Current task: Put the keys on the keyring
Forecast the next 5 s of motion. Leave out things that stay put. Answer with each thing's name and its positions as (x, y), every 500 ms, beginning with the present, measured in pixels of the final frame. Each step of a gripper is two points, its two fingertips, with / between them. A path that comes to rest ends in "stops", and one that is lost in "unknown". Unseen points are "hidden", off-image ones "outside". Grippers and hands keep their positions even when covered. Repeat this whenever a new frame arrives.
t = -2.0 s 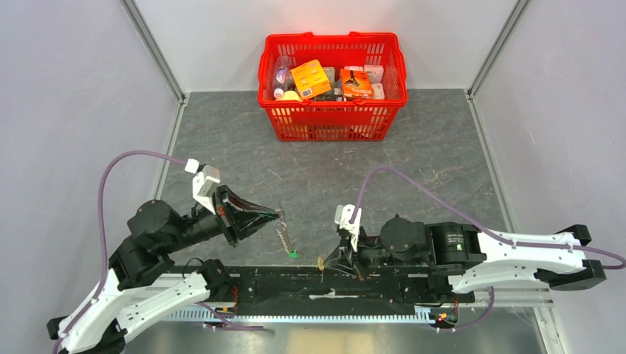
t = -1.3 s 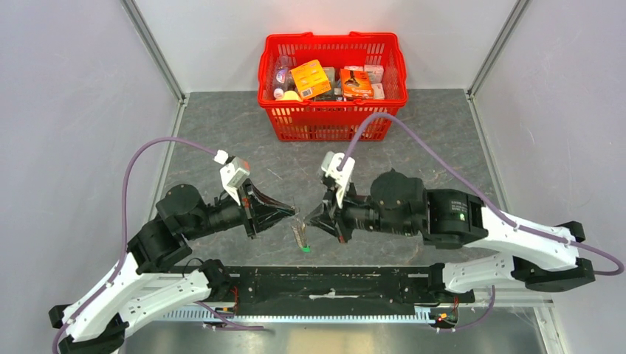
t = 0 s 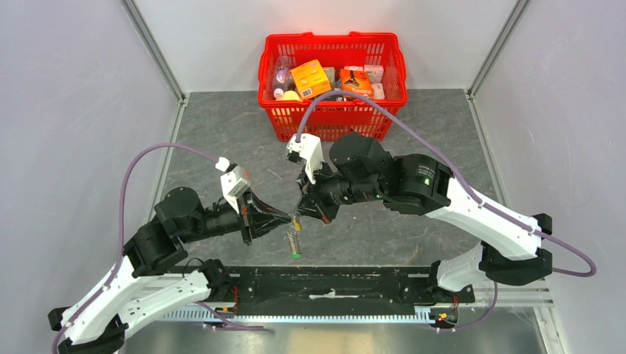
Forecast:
key with yellow tag: (297, 222) (297, 222) (296, 222) (297, 223) (299, 224) (300, 223) (298, 222) (298, 227) (300, 232) (302, 235) (302, 238)
robot's right gripper: (295, 210)/(295, 210) (293, 212)/(293, 212) (293, 214)/(293, 214) (293, 216)/(293, 216) (293, 215)/(293, 215) (293, 210)/(293, 210) (298, 212)/(298, 212) (298, 217)/(298, 217) (307, 224)/(310, 214) (304, 225)/(306, 211) (299, 228)/(299, 213)

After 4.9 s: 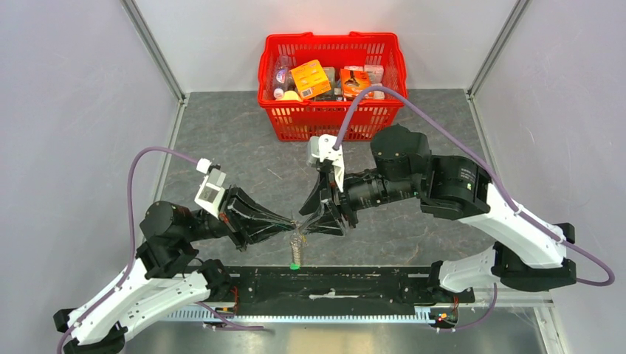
metal keyring with coil and green tag: (296, 244) (298, 245) (296, 244) (295, 243) (292, 244) (296, 246) (301, 256) (299, 264) stops
key with yellow tag: (302, 238) (303, 239) (301, 237) (299, 237) (298, 238) (304, 242) (307, 252) (305, 259) stops
robot's left gripper: (295, 224)/(295, 224) (292, 224)/(292, 224) (293, 223)/(293, 223) (291, 222)/(291, 222) (290, 222)/(290, 222) (287, 225)/(286, 231) (291, 231)/(290, 238) (294, 233)/(293, 241) (293, 238)/(291, 245) (294, 240)/(293, 246) (294, 244)/(294, 244)
robot's right gripper: (300, 228)/(300, 212) (298, 227)/(297, 219) (292, 224)/(292, 220) (294, 224)/(294, 223) (293, 223)/(293, 223) (300, 224)/(300, 224) (305, 240)/(305, 240) (298, 247)/(298, 247) stops

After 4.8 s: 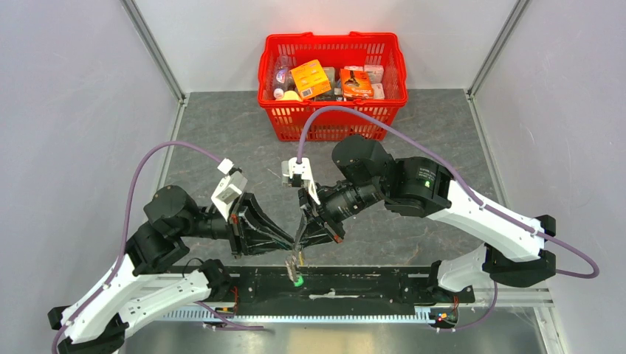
metal keyring with coil and green tag: (293, 263) (298, 264) (294, 258) (293, 257) (294, 253) (291, 250) (291, 249) (291, 251) (291, 245) stops
key with yellow tag: (300, 259) (302, 259) (302, 254) (301, 249) (298, 243) (297, 240) (297, 237) (295, 240) (297, 239) stops
robot's left gripper: (294, 243)/(294, 244) (295, 244)/(295, 244) (295, 238)/(295, 238) (294, 236)/(294, 236) (293, 233)/(293, 233) (293, 228)/(293, 228) (293, 225)/(293, 225) (292, 224)/(292, 224) (292, 223)/(292, 223) (292, 220)/(292, 220) (291, 218)/(291, 218)
robot's right gripper: (295, 245)/(295, 245) (296, 246)/(296, 246) (296, 246)/(296, 238) (302, 241)/(302, 230) (300, 240)/(300, 229) (297, 236)/(297, 227) (296, 230)/(296, 230) (297, 233)/(297, 233) (304, 234)/(304, 234) (301, 234)/(301, 224) (292, 224)/(293, 213)

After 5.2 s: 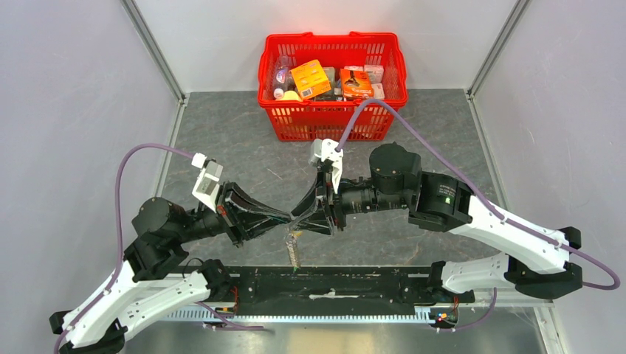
metal keyring with coil and green tag: (291, 244) (288, 242) (285, 240) (300, 253) (313, 267) (311, 264) (304, 259) (301, 257) stops
key with yellow tag: (295, 235) (297, 235) (298, 236) (312, 247) (325, 258) (323, 258) (317, 255) (315, 253) (314, 252) stops
robot's left gripper: (291, 216)/(291, 216) (288, 214)/(288, 214) (288, 214)/(288, 214) (286, 226)/(286, 232) (296, 233)/(295, 239) (301, 239)/(300, 243) (300, 242)/(300, 245) (300, 244)/(300, 244) (295, 241)/(295, 241) stops
robot's right gripper: (290, 224)/(291, 213) (289, 223)/(290, 218) (289, 220)/(289, 220) (302, 229)/(302, 229) (310, 250)/(310, 250) (308, 250)/(308, 250) (301, 246)/(301, 246) (302, 246)/(302, 246) (302, 246)/(301, 239) (307, 244)/(305, 231) (301, 239)/(301, 233)

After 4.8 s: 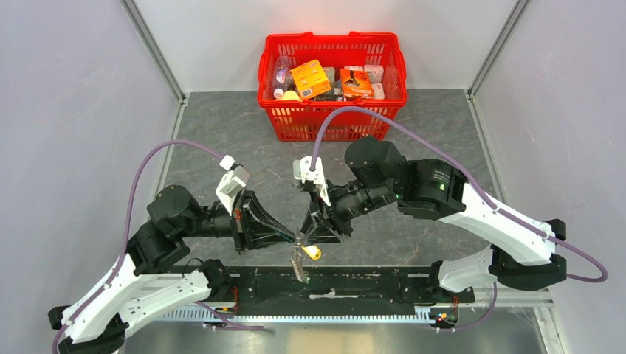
metal keyring with coil and green tag: (297, 259) (295, 258) (294, 260) (292, 249) (295, 243) (295, 247) (294, 243) (289, 246) (288, 246) (297, 244) (307, 262)
key with yellow tag: (311, 251) (305, 251) (300, 249) (301, 246) (298, 239) (300, 238) (296, 236) (293, 235) (294, 235) (299, 239) (315, 254)
robot's left gripper: (296, 237)/(296, 237) (296, 237)/(296, 237) (294, 233)/(294, 233) (293, 226)/(293, 226) (293, 220)/(293, 220) (292, 220)/(292, 220) (290, 220)/(290, 220) (288, 219)/(288, 219) (287, 216)/(287, 216) (292, 222)/(292, 223) (293, 233)/(293, 236)
robot's right gripper: (302, 241)/(301, 232) (300, 236)/(300, 236) (302, 239)/(302, 239) (300, 239)/(300, 239) (298, 237)/(298, 236) (304, 225)/(305, 218) (294, 223)/(296, 212) (289, 225)/(291, 214) (288, 221)/(288, 221) (294, 225)/(294, 225) (315, 246)/(315, 246)

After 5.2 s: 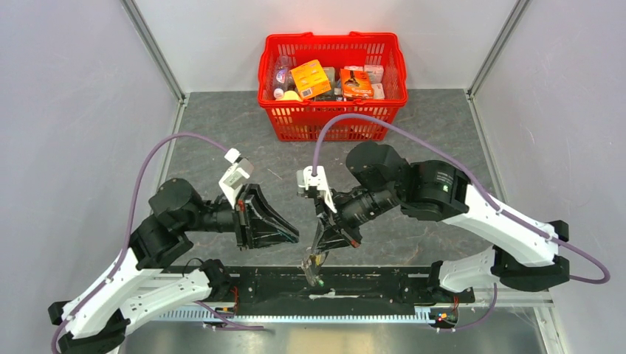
metal keyring with coil and green tag: (310, 267) (305, 263) (296, 266) (301, 263) (303, 262) (300, 256) (295, 248) (294, 244) stops
key with yellow tag: (319, 259) (311, 258) (307, 257) (308, 256) (306, 256) (303, 249) (300, 240) (300, 235) (301, 233) (300, 232) (296, 233)
robot's left gripper: (299, 235)/(299, 237) (300, 241)/(299, 243) (300, 243)/(300, 245) (300, 244)/(300, 245) (300, 244)/(300, 244) (294, 239)/(294, 239) (294, 228)/(294, 228) (293, 223)/(293, 223) (292, 219)/(292, 219) (293, 216)/(293, 216) (292, 211)/(292, 211)
robot's right gripper: (312, 250)/(312, 250) (304, 248)/(304, 248) (301, 247)/(301, 247) (301, 246)/(301, 246) (302, 245)/(302, 245) (307, 244)/(306, 233) (302, 232)/(303, 221) (300, 228)/(301, 220) (300, 224)/(300, 224) stops

